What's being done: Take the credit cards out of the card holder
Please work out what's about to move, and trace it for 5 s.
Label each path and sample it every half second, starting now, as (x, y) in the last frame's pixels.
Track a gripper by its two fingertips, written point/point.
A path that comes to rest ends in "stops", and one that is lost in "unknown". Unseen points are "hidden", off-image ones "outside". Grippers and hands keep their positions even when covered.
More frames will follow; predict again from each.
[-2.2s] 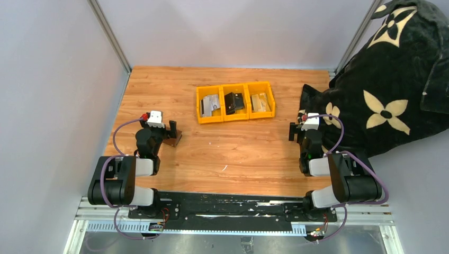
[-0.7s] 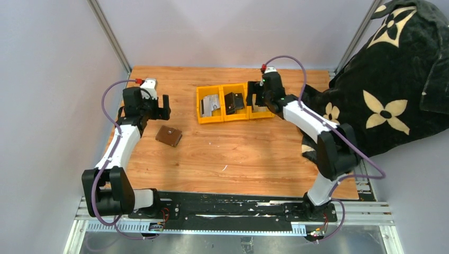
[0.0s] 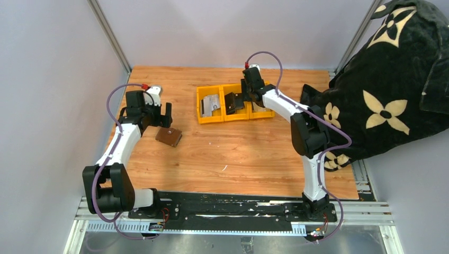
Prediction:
brown leather card holder: (169, 136) (169, 136) (169, 136) (169, 136) (169, 136) (169, 139) (172, 140) (179, 138) (186, 141) (190, 138) (194, 132)
yellow three-compartment bin: (235, 102) (236, 112) (237, 122) (237, 126) stops
robot's left gripper: (154, 116)/(172, 119) (154, 118)/(171, 123) (155, 121)/(171, 128) (160, 123)/(169, 126) (156, 130)/(166, 133) (163, 131)/(164, 131) (164, 131)/(164, 131) (174, 132)/(174, 132) (182, 136)/(182, 136) (181, 140)/(181, 140) (175, 120)/(188, 138)
robot's right gripper: (245, 96)/(252, 95) (247, 107)/(250, 107) (250, 121)/(254, 121) (239, 116)/(254, 114) (223, 123)/(240, 117) (211, 130)/(226, 121) (192, 141)/(204, 130) (191, 147)/(200, 133) (194, 147)/(199, 132) (196, 151)/(196, 148) (202, 133)/(202, 133)

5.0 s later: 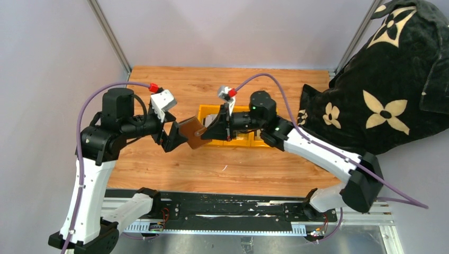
brown leather card holder: (194, 133) (195, 119) (195, 113) (184, 111) (180, 110) (178, 111) (178, 112) (182, 112) (185, 114) (190, 111) (192, 109)
robot's left gripper: (175, 120)/(188, 139) (186, 124)/(196, 136) (192, 125)/(192, 125) (179, 121)/(180, 121) (178, 122)/(178, 122) (179, 122)/(179, 122) (180, 122)/(180, 122) (180, 121)/(181, 121) (182, 126)/(182, 126) (189, 123)/(189, 123) (192, 124)/(192, 124)
robot's right gripper: (201, 136)/(201, 136) (204, 121)/(204, 121) (202, 122)/(203, 115) (193, 115)/(206, 107) (186, 115)/(197, 109) (180, 114)/(191, 108) (186, 108)/(186, 108) (189, 107)/(189, 107) (210, 99)/(217, 96) (209, 129)/(217, 117) (204, 120)/(208, 106)

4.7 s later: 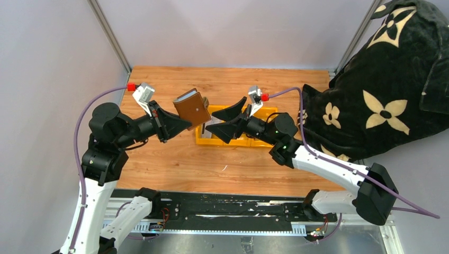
brown leather card holder: (192, 109) (192, 109) (194, 111) (202, 119) (208, 132) (205, 139) (198, 151) (198, 157) (201, 148) (203, 145) (200, 140)
robot's left gripper: (191, 122)/(191, 122) (193, 124)/(193, 124) (193, 124)/(193, 124) (192, 127)/(193, 130) (184, 127)/(193, 145) (181, 127)/(191, 148) (187, 143)/(188, 147) (192, 146)/(192, 146) (193, 137)/(193, 137) stops
robot's right gripper: (206, 126)/(211, 114) (203, 114)/(207, 100) (207, 103)/(209, 96) (213, 93)/(213, 93) (210, 98)/(210, 98) (199, 118)/(199, 118) (185, 134)/(185, 134) (208, 147)/(208, 128) (217, 166)/(215, 147) (211, 154)/(211, 142) (203, 141)/(203, 127)

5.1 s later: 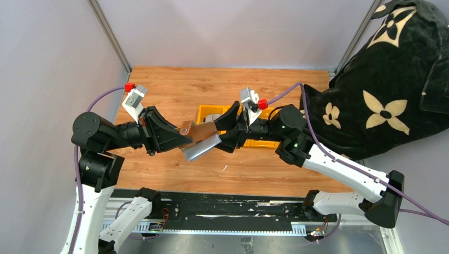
brown leather card holder: (200, 140) (202, 147) (203, 139) (195, 140) (194, 137) (197, 134) (195, 130) (192, 129) (190, 132) (189, 130) (191, 129)
robot's left gripper: (192, 139)/(192, 139) (193, 139)/(193, 139) (186, 138)/(188, 160) (188, 140)/(189, 145) (188, 139)/(188, 139) (191, 134)/(191, 134) (190, 135)/(190, 135) (189, 134)/(189, 134) (189, 129)/(192, 145) (190, 137)/(190, 139) (195, 137)/(195, 138)
robot's right gripper: (203, 141)/(203, 127) (201, 137)/(201, 136) (204, 128)/(204, 128) (195, 131)/(195, 131) (196, 141)/(194, 132) (210, 158)/(208, 151) (211, 150)/(210, 147) (206, 144)/(206, 141) (204, 140)/(204, 138) (200, 137)/(200, 135) (205, 143)/(205, 137)

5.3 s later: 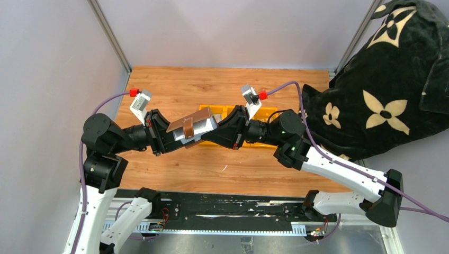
brown leather card holder: (192, 128) (190, 128) (188, 134) (185, 141) (190, 141) (196, 140) (196, 141) (196, 141) (196, 142) (194, 141) (182, 136)
robot's left gripper: (194, 138)/(194, 139) (178, 119)/(185, 129) (166, 116)/(175, 127) (176, 131)/(178, 135) (189, 139)/(189, 139) (190, 137)/(190, 137) (190, 139)/(190, 139) (190, 139)/(190, 139) (190, 140)/(190, 140) (189, 140)/(190, 141) (173, 126)/(186, 152)
robot's right gripper: (201, 134)/(201, 133) (197, 136)/(197, 135) (193, 146)/(194, 144) (198, 151)/(198, 150) (209, 157)/(209, 155) (211, 152)/(212, 149) (212, 151)/(212, 149) (211, 153)/(211, 151) (207, 140)/(209, 133) (197, 144)/(199, 137) (188, 126)/(188, 125)

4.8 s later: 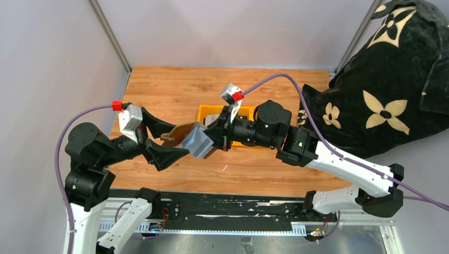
brown leather card holder: (192, 140) (171, 132) (172, 136) (187, 147) (199, 148) (202, 150) (206, 154) (204, 157) (203, 160) (202, 156) (202, 156)
robot's left gripper: (182, 128)/(189, 149) (167, 123)/(184, 145) (168, 126)/(179, 140) (176, 134)/(182, 145) (187, 140)/(188, 143) (191, 146)/(191, 146) (193, 150)/(193, 150) (193, 155)/(193, 155) (192, 156)/(193, 156) (192, 152)/(192, 156) (190, 148)/(193, 164)
robot's right gripper: (195, 136)/(196, 135) (180, 126)/(181, 125) (183, 131)/(184, 130) (196, 145)/(197, 144) (204, 147)/(204, 146) (208, 158)/(208, 152) (217, 149)/(216, 129) (199, 151)/(194, 137) (195, 147)/(195, 146) (195, 149)/(195, 149) (203, 142)/(203, 142)

